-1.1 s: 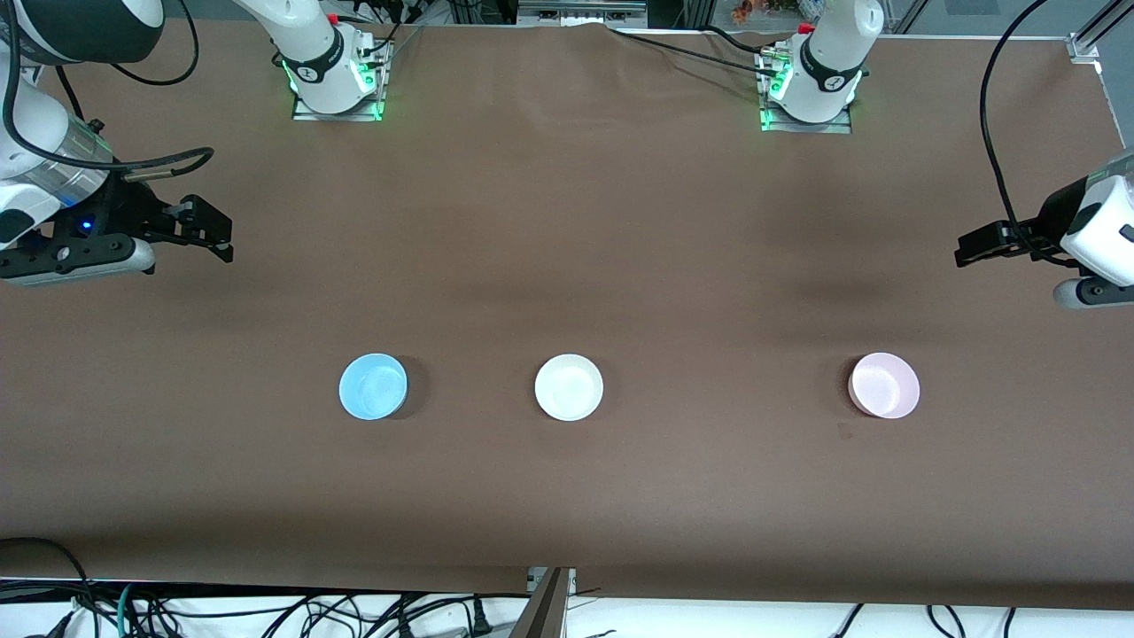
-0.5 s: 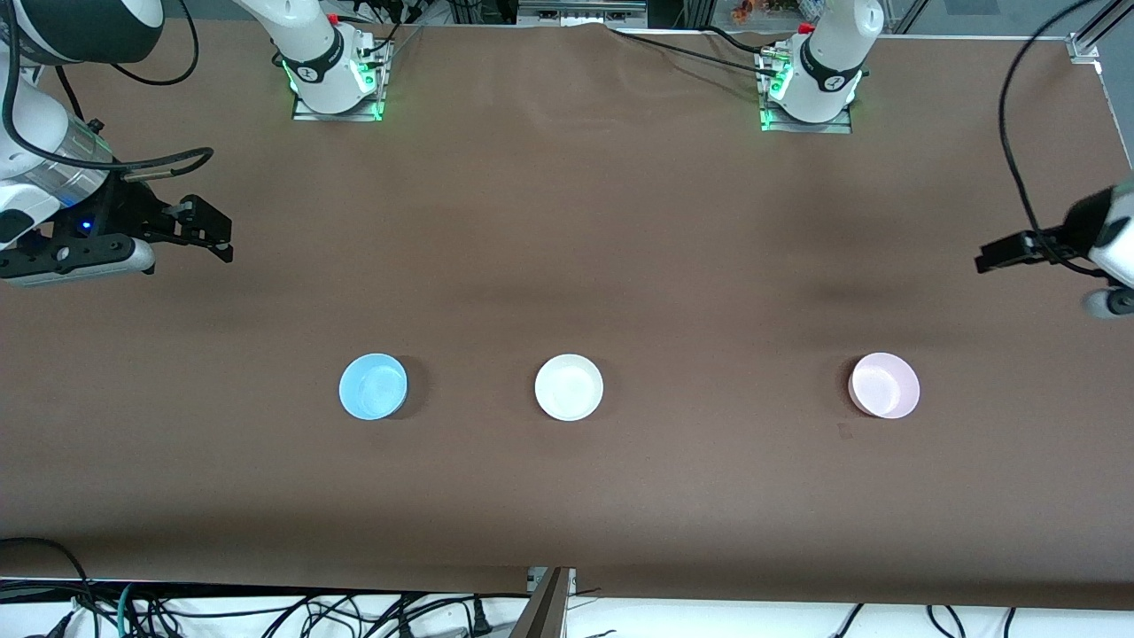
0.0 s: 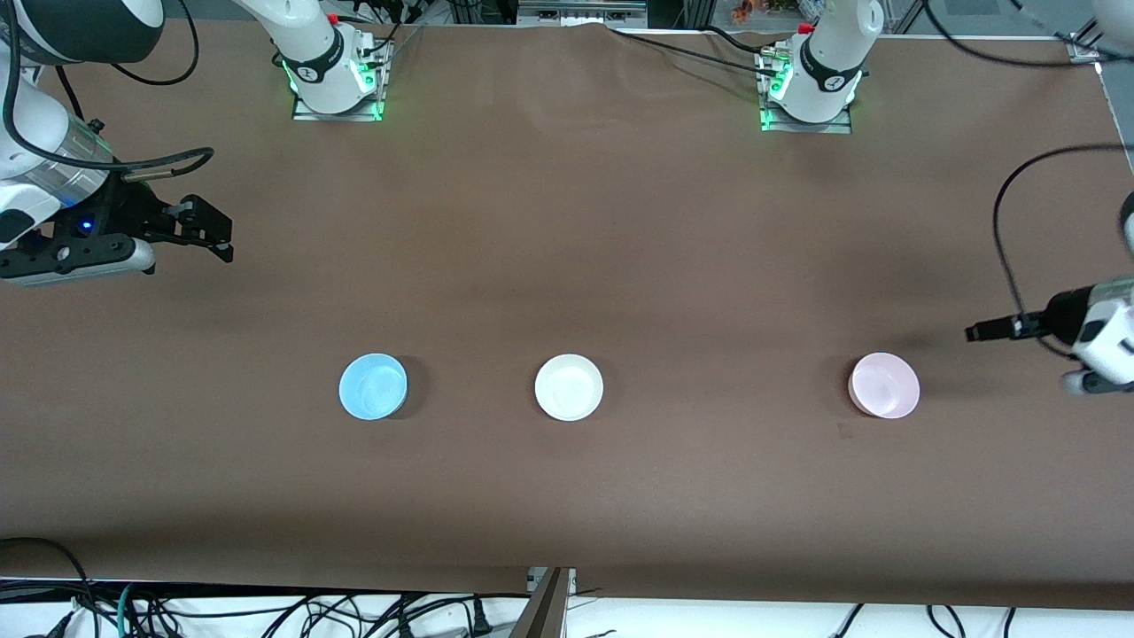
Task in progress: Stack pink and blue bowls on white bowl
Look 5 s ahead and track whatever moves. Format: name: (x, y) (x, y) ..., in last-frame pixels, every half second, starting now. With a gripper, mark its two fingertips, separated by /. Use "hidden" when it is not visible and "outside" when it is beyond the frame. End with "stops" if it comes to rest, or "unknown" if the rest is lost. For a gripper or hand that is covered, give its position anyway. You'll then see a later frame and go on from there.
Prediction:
pink bowl: (884, 385) (884, 385) (862, 391) (836, 398) (811, 405) (672, 387) (579, 368) (564, 365) (566, 371) (569, 380) (571, 383)
robot's left gripper: (971, 334)/(1021, 328) (915, 382)/(958, 380) (903, 383)/(936, 381) (907, 384)/(915, 383) (857, 398)/(858, 398) (694, 377)/(695, 376) (598, 359)/(599, 359) (592, 357)/(593, 357) (594, 365)/(595, 365) (598, 372)/(599, 372) (597, 373)/(601, 372)
robot's right gripper: (155, 268)/(227, 257) (155, 268)/(227, 258) (155, 268)/(227, 258) (154, 268)/(225, 258) (150, 269)/(222, 259) (187, 292)/(252, 282) (176, 307)/(238, 302) (226, 302)/(287, 291) (260, 344)/(316, 336) (290, 375)/(341, 371) (303, 383)/(351, 381)

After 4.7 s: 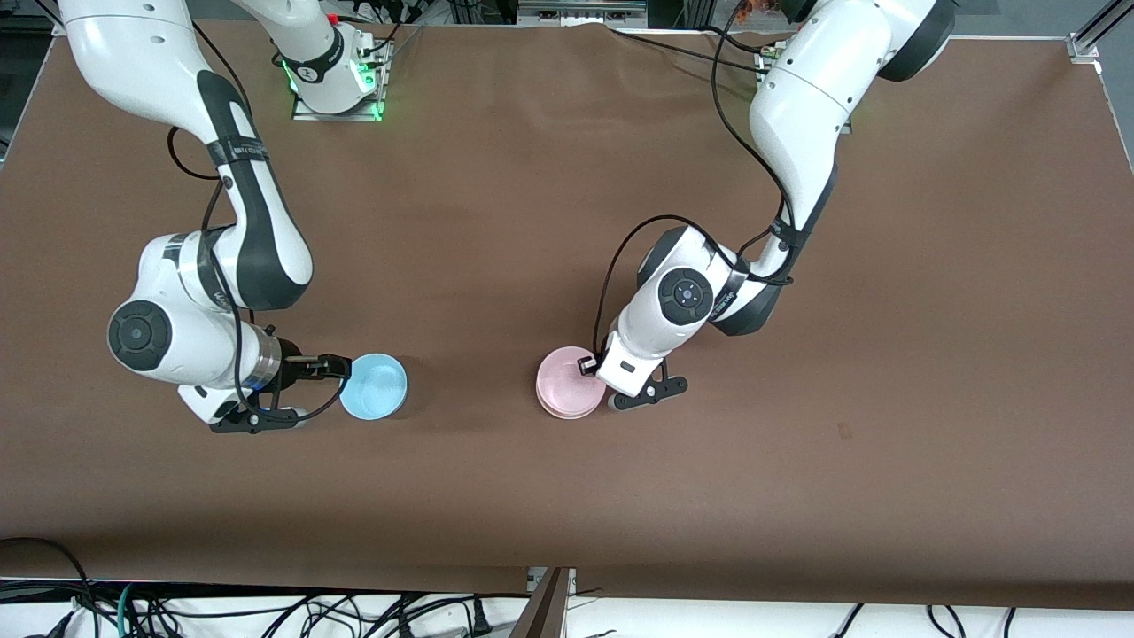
blue bowl: (372, 386) (372, 386) (372, 386) (383, 387) (447, 383) (549, 376) (565, 381) stops
robot's left gripper: (598, 373)/(600, 372) (592, 376)/(607, 371) (664, 390)/(709, 368) (895, 321)/(956, 306) (993, 279)/(1059, 267) (962, 275)/(1030, 266) stops
robot's right gripper: (295, 377)/(345, 373) (307, 390)/(355, 388) (323, 391)/(352, 390) (340, 389)/(342, 389) (403, 381)/(404, 382) (519, 363)/(520, 363) (535, 367)/(536, 367) (538, 365)/(539, 365) (539, 363)/(542, 365) (513, 368)/(542, 384) (403, 364)/(453, 387)

